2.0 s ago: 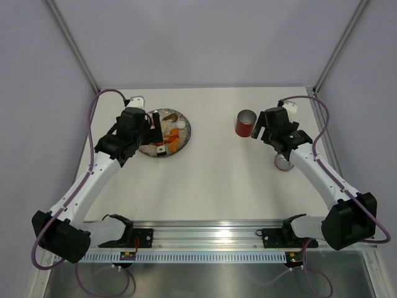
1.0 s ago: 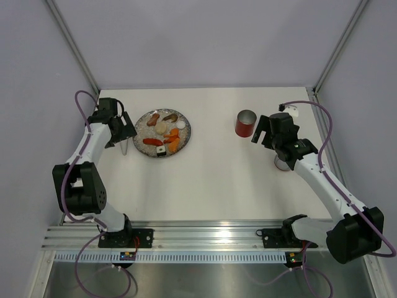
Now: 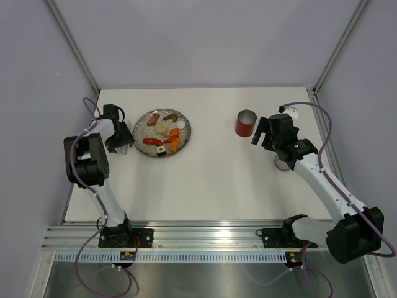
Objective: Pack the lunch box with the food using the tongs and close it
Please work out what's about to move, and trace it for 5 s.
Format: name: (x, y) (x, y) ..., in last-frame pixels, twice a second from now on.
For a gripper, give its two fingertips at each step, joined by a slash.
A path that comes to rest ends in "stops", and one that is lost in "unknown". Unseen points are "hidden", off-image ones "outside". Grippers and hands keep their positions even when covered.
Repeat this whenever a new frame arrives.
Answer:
red cylindrical lunch box: (246, 124) (246, 124) (246, 124) (246, 124) (246, 124) (243, 126) (233, 134) (233, 135) (229, 133) (219, 128) (215, 127)
pink-tipped tongs: (124, 137) (119, 131) (128, 123) (157, 138) stops
robot's left gripper: (117, 152)/(129, 146) (117, 145)/(118, 145) (136, 133)/(137, 133) (156, 152)/(158, 152) stops
robot's right gripper: (256, 137)/(277, 144) (257, 140)/(278, 147) (257, 141)/(277, 149) (258, 141)/(278, 149) (275, 114)/(292, 125) (262, 112)/(275, 125) (235, 124)/(248, 136) (245, 128)/(260, 140) (242, 141)/(258, 151) (225, 135)/(242, 142) (231, 122)/(245, 133)

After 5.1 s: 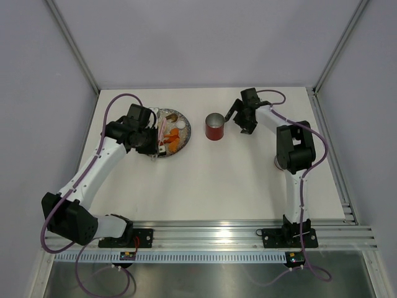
pink-tipped tongs: (158, 138) (163, 144) (173, 155) (178, 164) (177, 164) (173, 148) (170, 139) (169, 144) (169, 148) stops
robot's left gripper: (156, 152)/(158, 152) (158, 155)/(161, 155) (168, 171)/(173, 172) (170, 173)/(176, 175) (171, 170)/(175, 172) (164, 149)/(168, 150) (163, 149)/(167, 150) (161, 155)/(166, 156) stops
robot's right gripper: (227, 122)/(241, 132) (227, 125)/(243, 134) (243, 124)/(260, 134) (244, 127)/(262, 137) (245, 128)/(262, 138) (245, 127)/(263, 138) (246, 130)/(263, 140) (246, 131)/(263, 141) stops

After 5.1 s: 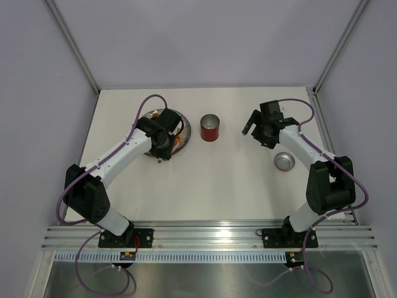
pink-tipped tongs: (168, 150) (168, 151) (168, 151) (171, 141) (179, 127) (196, 123) (201, 125) (201, 127) (201, 128) (200, 128) (198, 125)
orange fried food piece: (174, 145) (174, 145) (174, 145) (179, 134) (188, 119) (205, 115) (210, 118) (211, 122) (211, 127) stops
robot's left gripper: (160, 157)/(166, 159) (160, 158)/(165, 160) (161, 158)/(166, 160) (162, 149)/(167, 150) (173, 133)/(178, 134) (191, 128)/(195, 129) (194, 128)/(199, 129) (195, 131)/(200, 132) (194, 131)/(200, 132) (196, 131)/(200, 132) (196, 125)/(200, 126)

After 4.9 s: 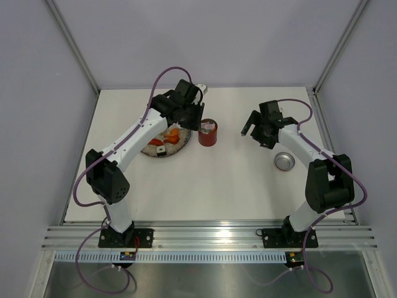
pink-tipped tongs: (200, 126) (187, 121) (174, 115) (170, 119) (166, 123) (165, 122) (166, 118) (166, 118) (166, 119) (166, 119) (164, 123)
robot's left gripper: (196, 128)/(200, 129) (193, 124)/(197, 125) (175, 118)/(179, 119) (158, 120)/(162, 119) (164, 126)/(168, 125) (166, 132)/(170, 132) (165, 122)/(169, 122) (163, 120)/(167, 120) (166, 122)/(170, 122) (166, 122)/(170, 122) (160, 122)/(163, 122)

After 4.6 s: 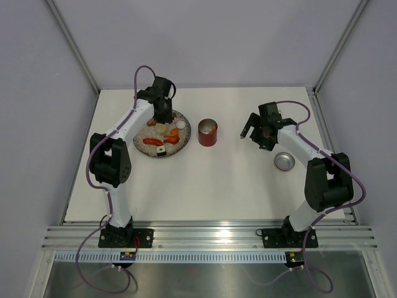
pink-tipped tongs: (166, 119) (164, 124) (174, 144) (200, 176) (218, 178) (224, 177) (221, 175) (218, 173) (184, 134) (171, 117) (169, 117)
robot's left gripper: (165, 122)/(169, 122) (158, 120)/(162, 120) (175, 157)/(178, 158) (192, 183)/(196, 184) (198, 189)/(208, 195) (196, 186)/(209, 196) (207, 182)/(215, 189) (210, 183)/(211, 183) (183, 148)/(184, 148) (172, 125)/(173, 125) (170, 122)/(171, 122)
robot's right gripper: (242, 137)/(260, 147) (242, 138)/(259, 148) (249, 139)/(267, 149) (257, 139)/(274, 149) stops

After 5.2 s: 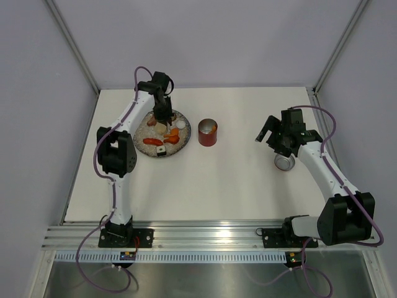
pink-tipped tongs: (167, 116) (163, 120) (158, 127) (157, 128) (162, 130) (156, 129) (146, 127) (149, 128) (154, 131) (156, 133) (156, 134)
round pale yellow food piece: (161, 128) (160, 129) hidden hidden hidden hidden hidden hidden (138, 135) stops
robot's left gripper: (169, 124)/(170, 124) (167, 136)/(168, 136) (160, 140)/(160, 140) (158, 139)/(159, 139) (164, 141)/(164, 141) (155, 147)/(155, 147) (144, 143)/(145, 143) (149, 137)/(151, 137) (152, 143)/(154, 143) (153, 144)/(156, 144) (153, 146)/(157, 146)

